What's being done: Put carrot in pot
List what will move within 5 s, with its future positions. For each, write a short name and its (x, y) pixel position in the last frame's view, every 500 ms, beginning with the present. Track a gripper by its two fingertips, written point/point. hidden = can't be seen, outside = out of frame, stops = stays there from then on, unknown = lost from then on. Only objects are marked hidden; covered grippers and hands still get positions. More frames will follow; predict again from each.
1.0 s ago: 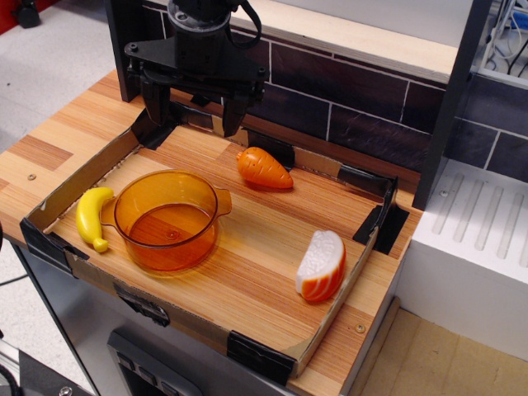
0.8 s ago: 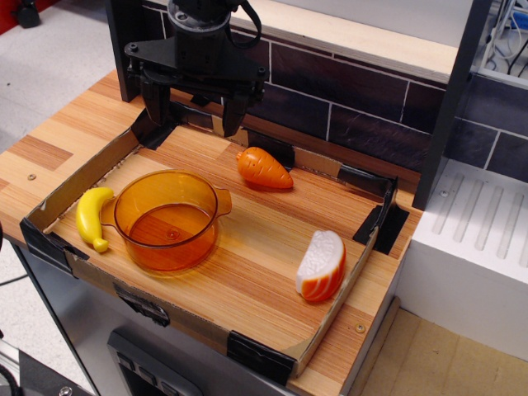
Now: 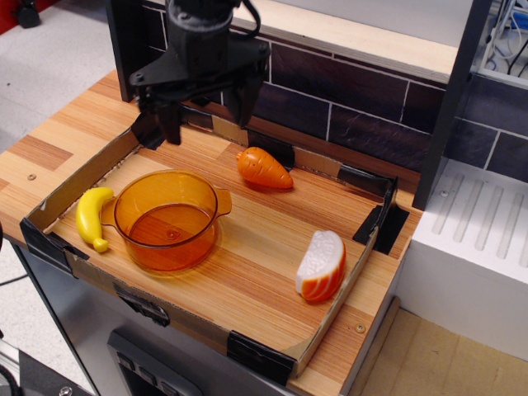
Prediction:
orange toy carrot: (264, 168) (264, 168) (264, 168) (265, 168) (268, 168) (280, 165) (258, 151) (229, 143) (212, 174) (196, 204) (179, 235)
black robot gripper: (174, 144)/(243, 126) (217, 156)/(263, 125) (236, 177)/(269, 143) (245, 192)/(279, 159) (252, 194)/(279, 164) (263, 190)/(287, 160) (236, 179)/(266, 145) (201, 165)/(238, 128) (180, 149)/(222, 109) (158, 133)/(206, 89) (137, 116)/(190, 70)

